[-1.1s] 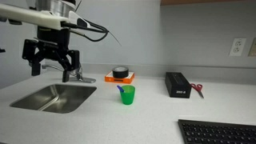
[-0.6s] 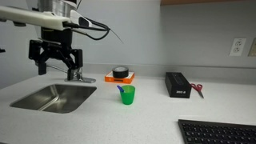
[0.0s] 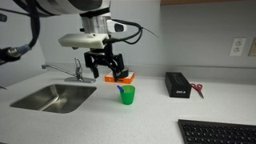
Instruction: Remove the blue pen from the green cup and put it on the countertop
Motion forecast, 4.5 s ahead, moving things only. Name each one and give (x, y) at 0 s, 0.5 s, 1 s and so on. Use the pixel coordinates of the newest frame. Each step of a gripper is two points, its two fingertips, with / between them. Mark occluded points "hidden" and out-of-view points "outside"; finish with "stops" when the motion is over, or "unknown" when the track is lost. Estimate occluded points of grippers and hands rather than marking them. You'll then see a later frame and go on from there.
blue pen: (124, 94) (124, 94) (124, 94) (124, 94) (125, 92) (127, 86) (124, 81) (105, 75) (102, 88) (105, 95)
green cup: (128, 95) (128, 95) (128, 95) (128, 95) (129, 95) (132, 95) (134, 94) stops
black robot gripper: (96, 78)/(116, 81) (99, 81)/(119, 84) (102, 85)/(121, 87) (109, 89)/(124, 90) (115, 89)/(125, 89) (119, 82)/(125, 82) (118, 76)/(120, 75) (100, 73)/(102, 72) (99, 87)/(101, 86) (93, 93)/(103, 95)

